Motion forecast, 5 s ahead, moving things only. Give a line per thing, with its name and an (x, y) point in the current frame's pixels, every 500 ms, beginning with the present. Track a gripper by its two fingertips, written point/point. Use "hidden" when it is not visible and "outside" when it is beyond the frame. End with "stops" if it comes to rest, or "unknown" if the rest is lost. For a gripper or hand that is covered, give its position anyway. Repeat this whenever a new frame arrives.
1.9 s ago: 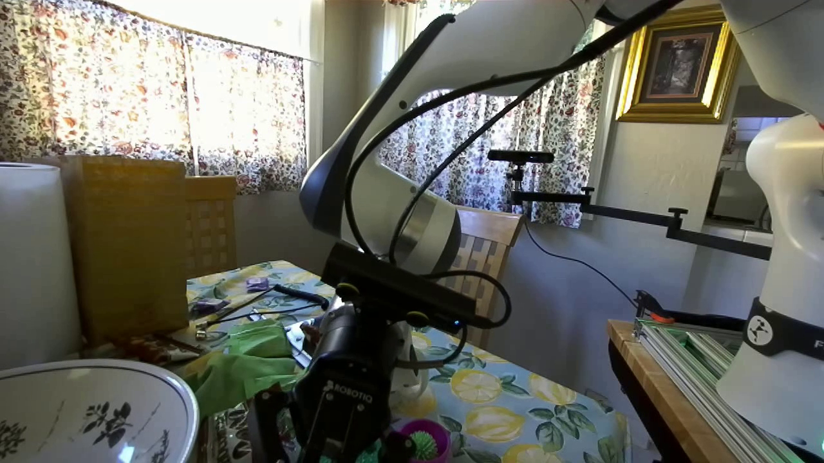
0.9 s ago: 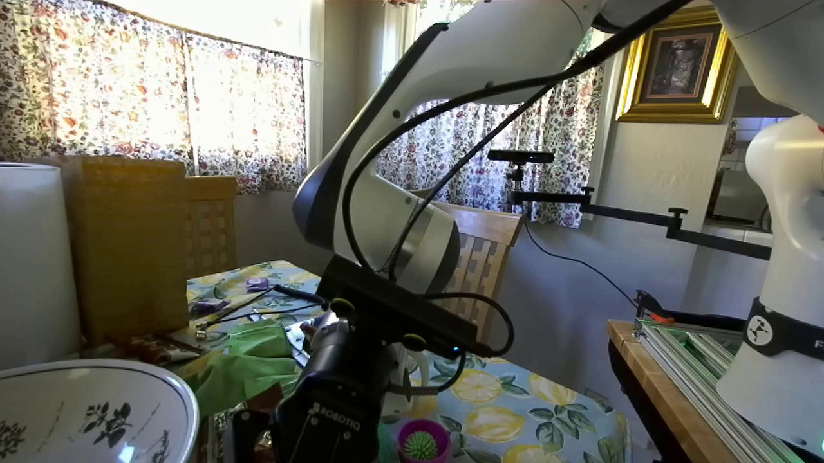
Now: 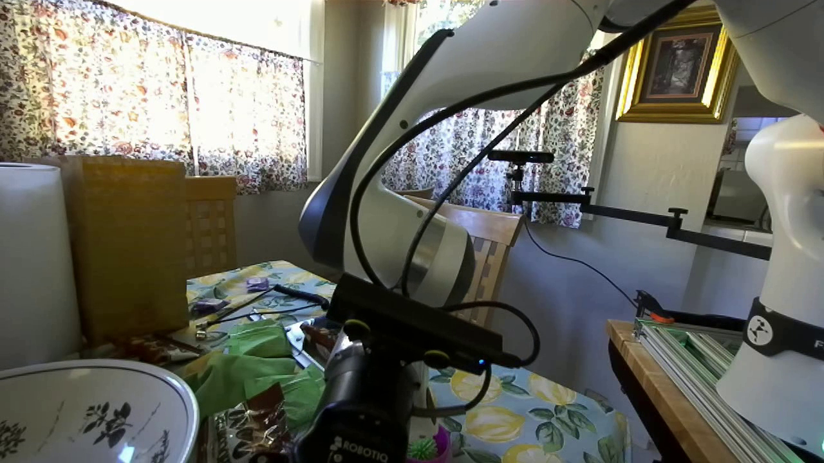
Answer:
gripper: outside outside outside outside outside outside outside outside outside (449, 389)/(442, 387) (431, 336)/(425, 334)

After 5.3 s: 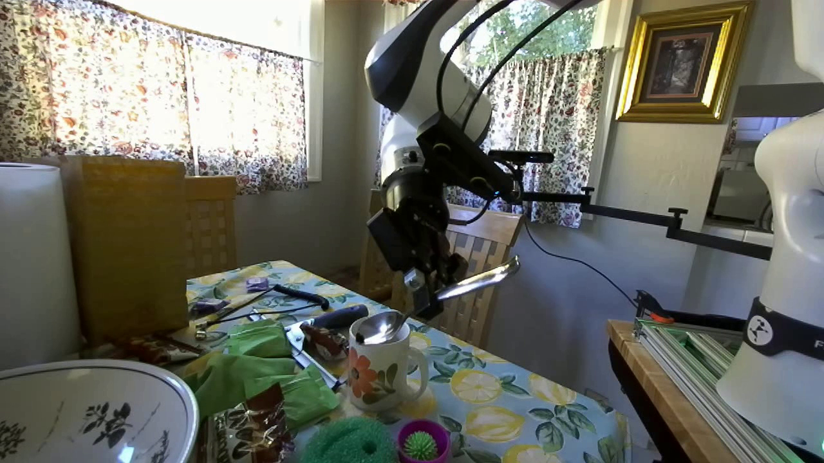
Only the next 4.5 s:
metal spoon: (434, 301) (474, 311) (528, 345) (508, 364) (488, 383) (471, 400) (465, 409) (460, 418) stops
gripper: (437, 320)/(433, 317) (476, 330)/(472, 328) (533, 363)/(529, 361) (529, 392)/(526, 391) (489, 404)/(485, 403) (470, 412)/(467, 410) (470, 424)/(466, 423) (485, 427)/(452, 418) (491, 384)/(440, 382) (517, 352)/(468, 362)

